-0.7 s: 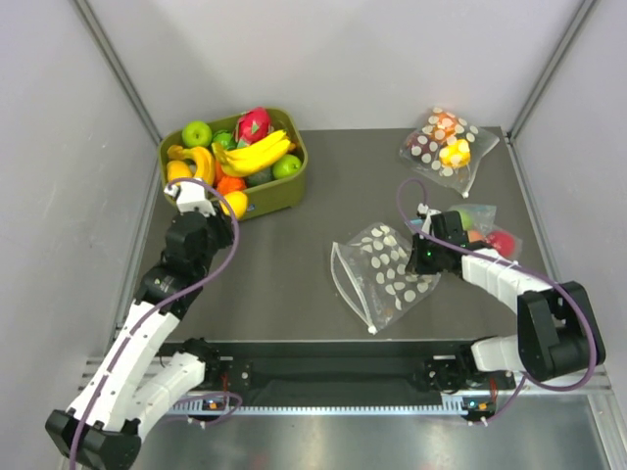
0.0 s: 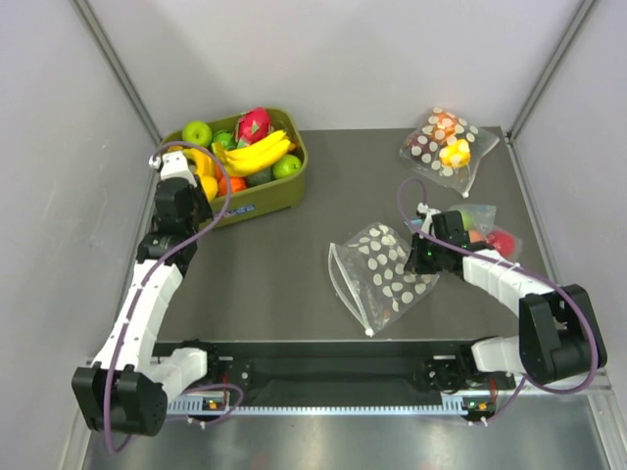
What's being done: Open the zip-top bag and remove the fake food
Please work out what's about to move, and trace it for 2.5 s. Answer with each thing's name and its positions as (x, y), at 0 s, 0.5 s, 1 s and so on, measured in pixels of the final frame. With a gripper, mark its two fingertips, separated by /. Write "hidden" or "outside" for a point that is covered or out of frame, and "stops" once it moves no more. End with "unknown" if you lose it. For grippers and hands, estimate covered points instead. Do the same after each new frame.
yellow fake mango: (204, 189) (213, 180) stops
robot's left gripper: (190, 202)/(203, 199) (200, 193)/(212, 191) (199, 193)/(213, 191) (186, 188)/(220, 183) (189, 185)/(224, 183) (193, 201)/(228, 196)
robot's right gripper: (405, 268)/(405, 268) (405, 268)/(405, 268) (405, 268)/(405, 268) (405, 268)/(405, 268) (392, 267)/(411, 266) (400, 226)/(430, 222)

